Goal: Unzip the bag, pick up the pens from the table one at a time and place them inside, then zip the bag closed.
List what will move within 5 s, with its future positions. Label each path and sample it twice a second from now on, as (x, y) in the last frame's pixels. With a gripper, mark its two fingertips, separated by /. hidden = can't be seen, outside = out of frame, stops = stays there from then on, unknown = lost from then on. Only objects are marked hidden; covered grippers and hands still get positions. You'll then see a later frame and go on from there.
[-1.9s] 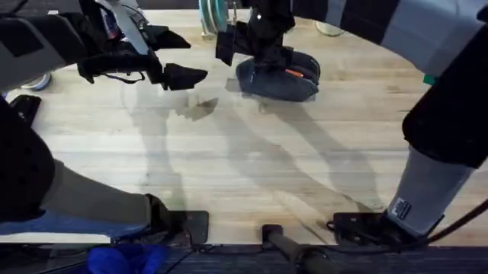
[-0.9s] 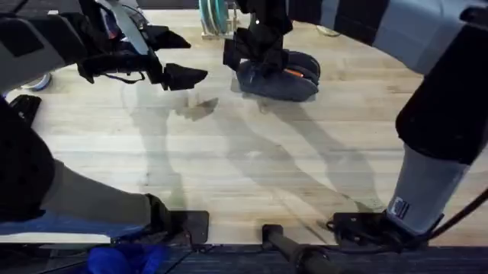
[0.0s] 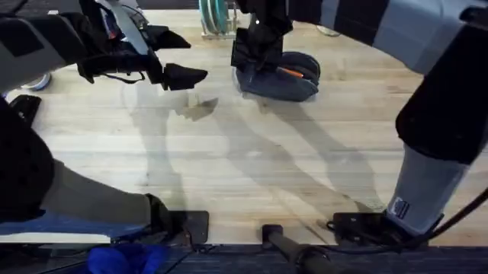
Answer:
robot's left gripper: (191, 46)/(206, 68) (191, 46)/(206, 68) (191, 46)/(206, 68) (191, 46)/(206, 68) (191, 46)/(206, 68) (191, 46)/(206, 68) (192, 44)/(206, 69) (204, 42)/(215, 69) (230, 47)/(237, 75) (244, 52)/(250, 77) (245, 56)/(250, 79)
robot's right gripper: (246, 69)/(256, 70) (252, 71)/(257, 72) (255, 71)/(255, 71) (258, 76)/(258, 76) (256, 64)/(256, 64) stops

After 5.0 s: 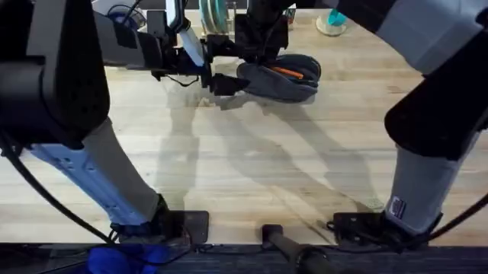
robot's left gripper: (245, 56)/(250, 79) (245, 58)/(249, 76) (247, 67)/(247, 67) stops
robot's right gripper: (256, 61)/(256, 61) (256, 61)/(256, 61) (256, 62)/(256, 62) (257, 63)/(257, 63) (264, 66)/(264, 66) (273, 67)/(273, 67) (283, 67)/(283, 67) (294, 66)/(294, 67) (305, 65)/(305, 65) (315, 66)/(315, 66) (328, 71)/(328, 71)

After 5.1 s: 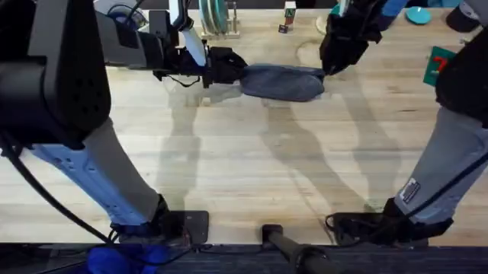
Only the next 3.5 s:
robot's left gripper: (248, 68)/(248, 68) (248, 68)/(248, 68) (248, 68)/(248, 68) (248, 68)/(248, 68) (244, 56)/(251, 80) (240, 46)/(251, 65) (231, 28)/(247, 49) (213, 23)/(237, 46)
robot's right gripper: (331, 71)/(331, 71) (335, 78)/(336, 78) (361, 90)/(361, 90) (361, 91)/(362, 91) (356, 84)/(373, 89) (350, 78)/(387, 88) (348, 68)/(388, 77) (343, 61)/(386, 67)

